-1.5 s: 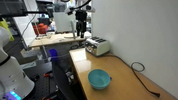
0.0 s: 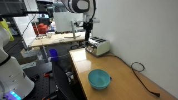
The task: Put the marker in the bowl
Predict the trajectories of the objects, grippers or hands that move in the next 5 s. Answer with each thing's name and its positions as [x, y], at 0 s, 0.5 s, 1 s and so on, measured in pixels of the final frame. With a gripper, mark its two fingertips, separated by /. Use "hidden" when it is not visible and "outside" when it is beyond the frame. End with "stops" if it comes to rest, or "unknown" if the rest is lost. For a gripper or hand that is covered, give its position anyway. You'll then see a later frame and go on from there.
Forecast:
white marker with blue cap: [105, 76] [105, 76] [105, 76] [105, 76] [105, 76] [105, 76] [105, 76] [106, 76] [105, 70] [103, 67] [100, 68]
gripper: [87, 44]/[87, 40] [95, 54]/[98, 49] [97, 60]/[101, 56] [98, 66]/[103, 61] [98, 69]/[103, 64] [97, 72]/[102, 67] [98, 72]/[100, 70] [99, 71]/[100, 71] [99, 69]/[100, 68] [96, 64]/[97, 63] [92, 63]/[93, 63]

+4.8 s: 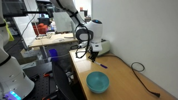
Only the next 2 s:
white marker with blue cap: [100, 65] [99, 72] [98, 80] [98, 83] [98, 84]
gripper: [93, 62]/[94, 61] [90, 67]/[91, 66] [88, 69]/[90, 67] [88, 68]/[93, 63] [90, 67]/[95, 61]

